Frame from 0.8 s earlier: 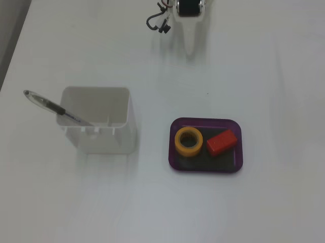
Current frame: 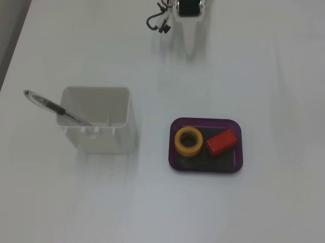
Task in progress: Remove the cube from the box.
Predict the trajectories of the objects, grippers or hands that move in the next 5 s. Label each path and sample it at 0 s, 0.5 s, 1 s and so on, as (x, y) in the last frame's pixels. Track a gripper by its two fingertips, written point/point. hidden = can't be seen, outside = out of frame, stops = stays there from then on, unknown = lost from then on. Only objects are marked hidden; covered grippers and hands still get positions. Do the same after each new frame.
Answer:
red block: (222, 143) (222, 143) (222, 143) (222, 143) (222, 143) (221, 142) (220, 142) (230, 125) (225, 83) (207, 76) (202, 80)
white robot gripper: (189, 55)/(189, 51) (180, 47)/(180, 44) (189, 54)/(189, 51) (212, 70)/(211, 67) (226, 90)/(223, 86) (226, 117)/(221, 109) (226, 145)/(219, 132) (241, 133)/(232, 122) (232, 93)/(227, 81) (211, 87)/(209, 73) (205, 90)/(203, 76)

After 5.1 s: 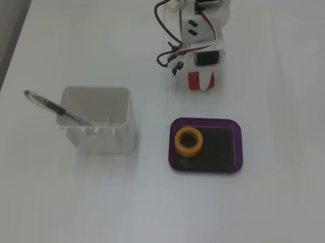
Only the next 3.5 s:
white robot gripper: (204, 91)/(203, 76) (207, 79)/(205, 70) (206, 69)/(204, 64) (192, 63)/(192, 58) (178, 57)/(179, 53) (177, 55)/(177, 51) stops

